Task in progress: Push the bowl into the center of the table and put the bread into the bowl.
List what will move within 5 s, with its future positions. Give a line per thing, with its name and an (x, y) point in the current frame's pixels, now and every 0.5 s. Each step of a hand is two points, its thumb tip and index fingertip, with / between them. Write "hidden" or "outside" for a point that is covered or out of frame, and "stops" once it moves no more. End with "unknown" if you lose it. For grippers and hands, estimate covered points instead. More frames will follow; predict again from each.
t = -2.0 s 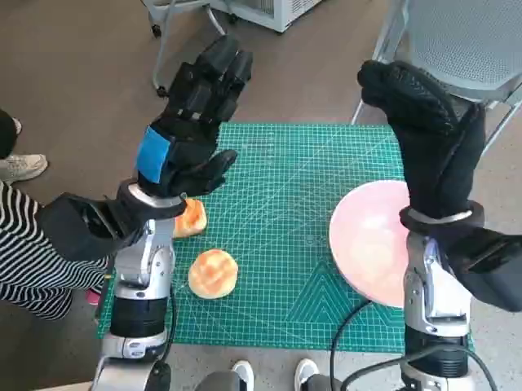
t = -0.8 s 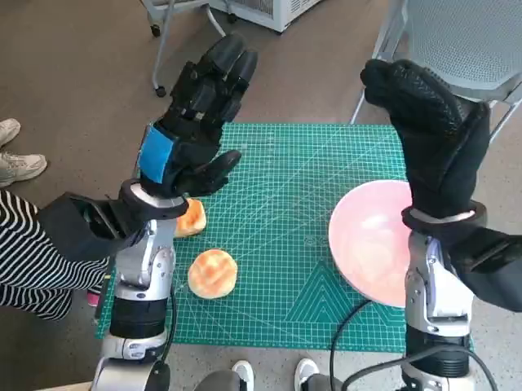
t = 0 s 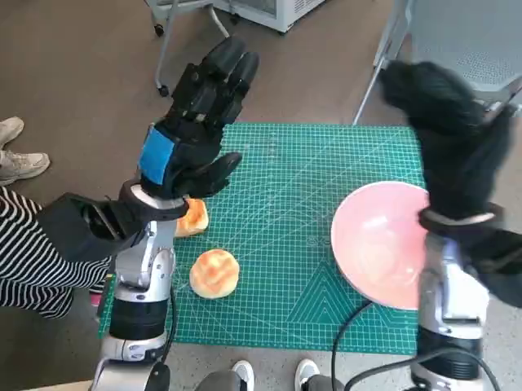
pink bowl: (397, 243) (397, 243) (397, 243) (397, 243) (397, 243) (380, 236) (353, 228) (327, 220) (299, 211) (290, 208) (290, 208)
hand on the left: (239, 156)/(238, 40) (235, 159)/(235, 44) (235, 160)/(234, 47) (237, 160)/(237, 49) (235, 160)/(237, 49) (231, 158)/(234, 48) (227, 157)/(229, 46) (223, 157)/(223, 47) (219, 158)/(215, 49) (214, 160)/(211, 49) (215, 161)/(209, 55)
hand on the right: (507, 108)/(389, 67) outside outside outside (511, 221)/(467, 196) (490, 209)/(447, 186) (463, 188)/(421, 167) (439, 168)/(397, 150) (410, 142)/(368, 127) (400, 129)/(358, 116) (436, 112)/(383, 91)

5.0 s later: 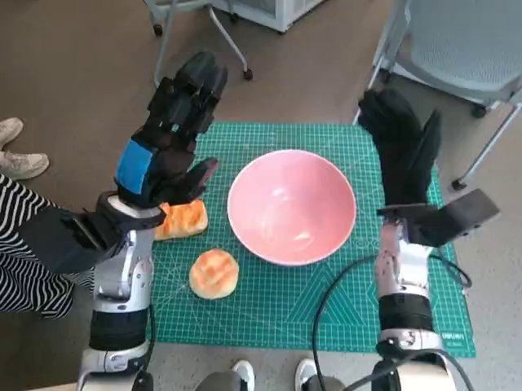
hand on the left: (215, 161)/(209, 55) (232, 161)/(232, 52) (241, 161)/(245, 47) (235, 168)/(243, 53) (172, 179)/(189, 74) (147, 206)/(177, 107) (153, 225)/(188, 140) (155, 232)/(192, 167) (155, 238)/(193, 191) (166, 239)/(194, 194) (167, 236)/(196, 191)
hand on the right: (436, 112)/(383, 91) (462, 103)/(370, 70) (459, 103)/(359, 71) (460, 101)/(355, 70) (464, 101)/(359, 69) (463, 103)/(361, 71) stops

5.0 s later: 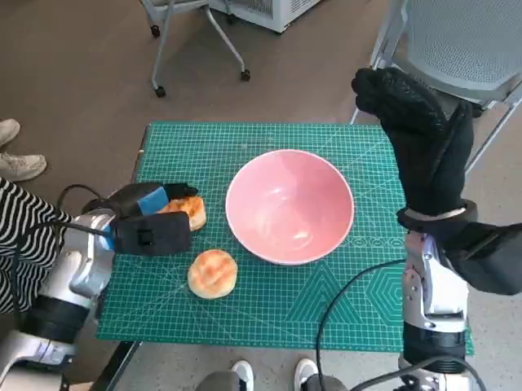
oblong bread roll: (174, 217) (172, 214) (177, 184) (207, 148) (257, 158) (282, 187) (282, 211) (290, 208) (299, 206) stops
hand on the left: (167, 236)/(196, 191) (166, 232)/(196, 193) (171, 207)/(201, 162) (202, 176)/(235, 124) (247, 184)/(288, 135) (268, 208)/(316, 167) (258, 228)/(307, 187) (216, 234)/(266, 177) (175, 240)/(225, 167) (152, 275)/(201, 204) (154, 306)/(204, 239)
hand on the right: (465, 103)/(362, 72) (465, 105)/(361, 75) (469, 107)/(363, 76) (470, 107)/(365, 76) (473, 108)/(368, 75) (478, 108)/(373, 74) (481, 110)/(376, 75) (482, 112)/(377, 77) (484, 115)/(377, 78) (480, 113)/(376, 77) (476, 112)/(372, 80)

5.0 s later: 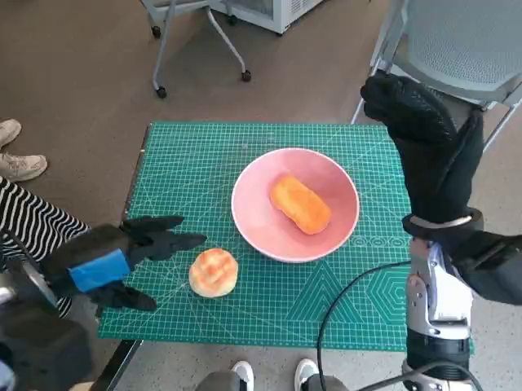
round bread bun: (213, 274) (213, 274) (213, 274) (213, 274) (213, 272) (212, 270) (204, 271) (198, 236) (227, 168) (254, 174) (279, 198)
hand on the left: (154, 306)/(204, 239) (175, 313)/(216, 245) (196, 311)/(230, 247) (204, 311)/(238, 248) (207, 304)/(239, 253) (209, 294)/(235, 259) (200, 292)/(224, 264) (196, 261)/(220, 230) (222, 205)/(246, 170) (246, 208)/(278, 171) (270, 225)/(312, 187)
hand on the right: (476, 112)/(372, 80) (475, 112)/(370, 81) (477, 114)/(371, 82) (476, 117)/(371, 85) (477, 120)/(373, 89) (478, 122)/(374, 90) (479, 122)/(374, 91) (481, 119)/(376, 90) (483, 117)/(379, 86) (489, 119)/(383, 87) (495, 122)/(387, 88)

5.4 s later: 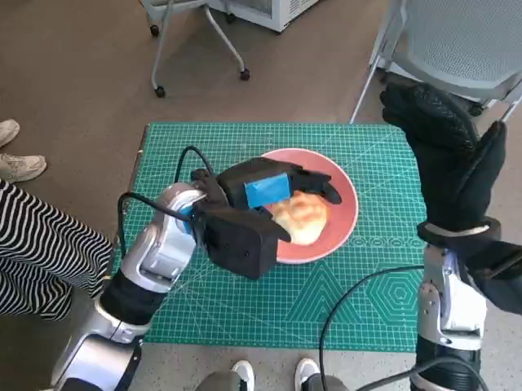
round bread bun: (299, 217) (276, 218) (264, 219) stops
hand on the left: (289, 239)/(338, 200) (287, 221)/(336, 157) (291, 188)/(327, 91) (291, 150)/(303, 22) (280, 147)/(286, 17) (275, 149)/(282, 16) (263, 151)/(272, 20) (249, 152)/(259, 24) (242, 159)/(254, 33) (237, 167)/(251, 45) (233, 169)/(244, 55)
hand on the right: (500, 124)/(391, 89) (504, 121)/(393, 84) (508, 111)/(394, 73) (511, 96)/(390, 57) (514, 96)/(392, 53) (516, 96)/(394, 53) (512, 97)/(391, 54) (507, 98)/(388, 56) (499, 103)/(383, 62) (482, 108)/(377, 71) (472, 118)/(377, 78)

